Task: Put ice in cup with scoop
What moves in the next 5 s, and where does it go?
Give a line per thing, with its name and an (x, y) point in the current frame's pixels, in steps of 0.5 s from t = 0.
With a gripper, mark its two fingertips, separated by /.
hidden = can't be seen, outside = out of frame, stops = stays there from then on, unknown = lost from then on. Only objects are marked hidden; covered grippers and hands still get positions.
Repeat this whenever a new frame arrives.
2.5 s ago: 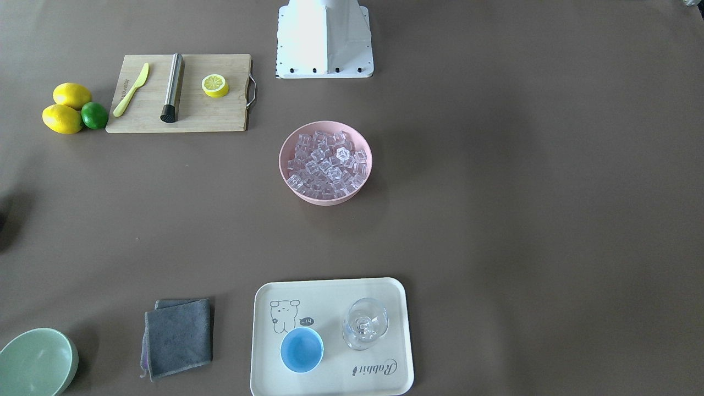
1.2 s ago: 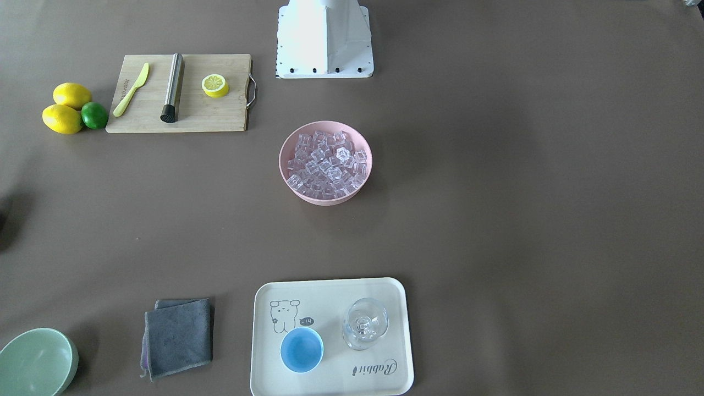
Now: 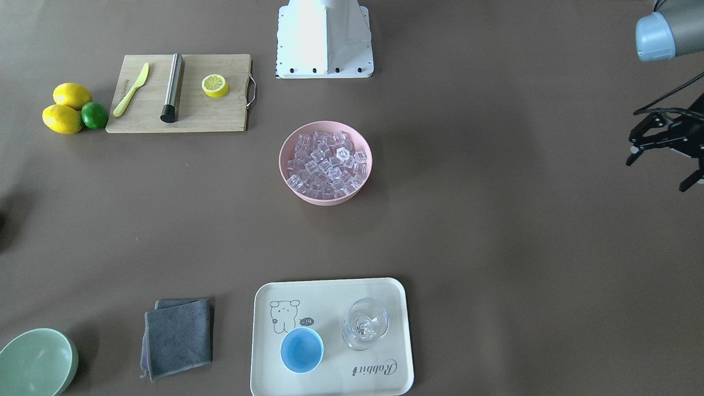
metal scoop: hidden hidden hidden hidden hidden (1, 209) (0, 207) (0, 206) (0, 204) (1, 198) (63, 181)
robot's left gripper: (566, 191)/(532, 159) (482, 178)/(462, 143) (433, 172)/(422, 138) (406, 170)/(398, 139) (390, 169)/(385, 138) (378, 173)/(376, 143) (377, 187)/(375, 156) (375, 189)/(371, 156) (373, 184)/(368, 152) stops
robot's right gripper: outside outside (3, 172)/outside outside outside (1, 168)/outside outside outside outside outside (38, 141)/(27, 147)

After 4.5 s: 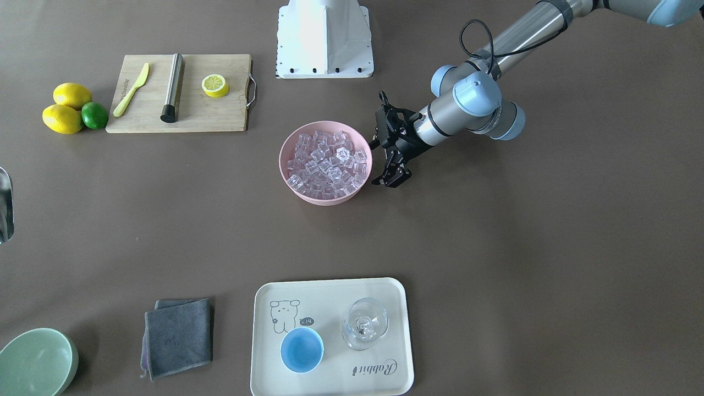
metal scoop: (1, 198) (69, 179) (148, 159) (221, 141) (242, 136) (253, 133) (256, 134) (265, 135) (275, 137) (282, 139) (285, 141)
robot's right gripper: outside (47, 140)/(36, 146) (145, 119)/(137, 126) (177, 106)/(170, 113) (193, 100)/(187, 107) (199, 97)/(194, 106) (212, 101)/(208, 110) (227, 108)/(224, 116) (233, 106)/(230, 115) (237, 109)/(235, 117) (245, 120)/(244, 128)

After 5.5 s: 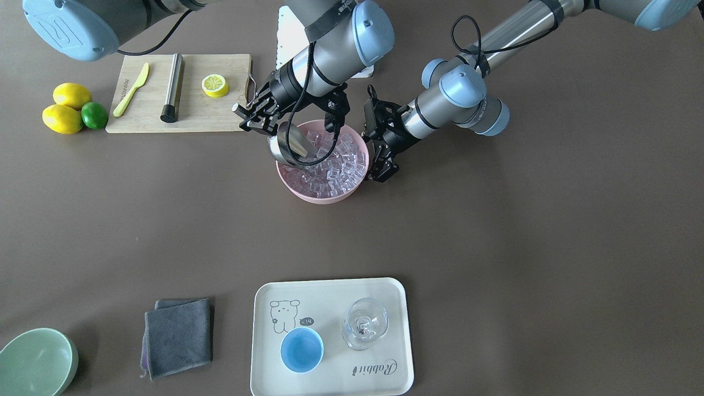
metal scoop: (288, 144) (291, 151) (294, 157) (293, 158) (293, 158) (293, 158) (293, 157) (291, 151) (274, 162) (242, 194) (227, 235)
clear ice cube: (339, 177) (340, 179) (341, 182) (342, 185) (343, 188) (350, 192) (356, 195) (382, 215) (401, 230) stops
small cluster of ice cubes: (321, 166) (324, 170) (326, 173) (327, 176) (329, 178) (328, 176) (326, 175) (324, 167) (304, 180) (268, 218) (252, 262)
robot's right gripper: (249, 126)/(247, 134) (249, 134)/(247, 141) (243, 138)/(240, 145) (244, 135)/(240, 141) (244, 140)/(240, 147) (249, 148)/(244, 154) (248, 144)/(243, 150) (246, 135)/(241, 141) (235, 130)/(229, 136) (198, 167)/(190, 174) (181, 218)/(170, 224)

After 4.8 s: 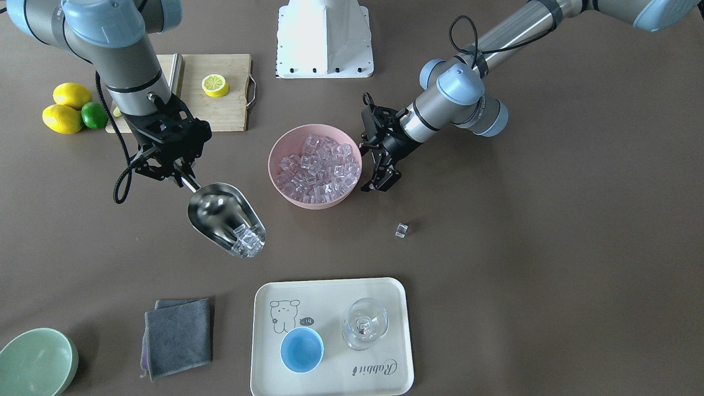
metal scoop: (222, 215) (236, 268) (250, 322) (255, 317) (256, 313) (257, 316) (257, 323) (256, 316) (239, 306) (219, 296) (191, 282)
small cluster of ice cubes: (246, 241) (260, 296) (274, 351) (280, 344) (279, 335) (285, 340) (298, 354) stops
robot's left gripper: (367, 191)/(359, 160) (395, 176)/(386, 144) (438, 179)/(426, 145) (499, 190)/(473, 157) (563, 197)/(523, 171) (601, 192)/(558, 171) outside/(664, 164) outside outside stops
robot's right gripper: (184, 199)/(174, 204) (191, 251)/(180, 258) (218, 274)/(207, 281) (216, 258)/(206, 266) (210, 254)/(200, 263) (208, 262)/(199, 272) (213, 262)/(204, 271) (206, 260)/(197, 270) (197, 259)/(188, 269) (185, 245)/(176, 255) (114, 201)/(101, 207)

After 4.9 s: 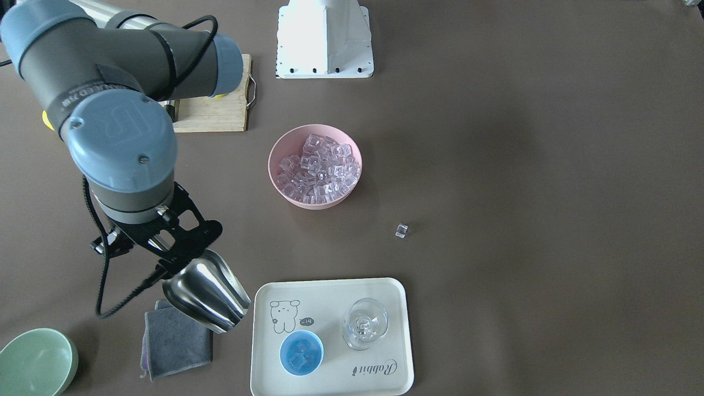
metal scoop: (201, 286) (108, 246) (15, 207) hidden hidden hidden hidden hidden hidden (5, 202) (5, 204)
robot's right gripper: (122, 207)/(110, 214) (57, 171)/(44, 172) (20, 156)/(9, 156) (0, 152)/outside outside outside outside outside (8, 163)/outside (13, 161)/outside (2, 156)/outside

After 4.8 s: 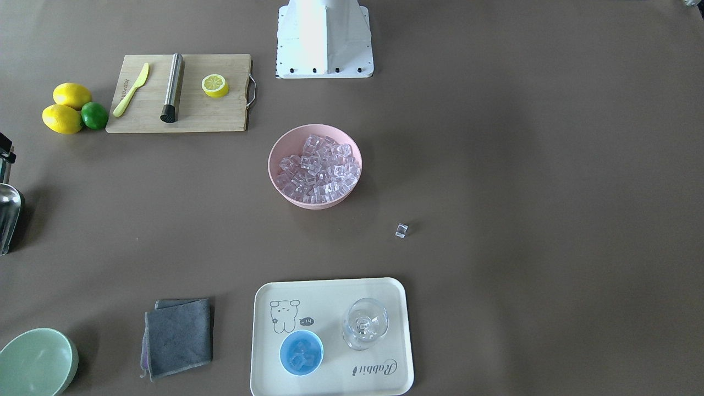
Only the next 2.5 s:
robot's right gripper: (9, 159)/outside outside outside outside outside outside

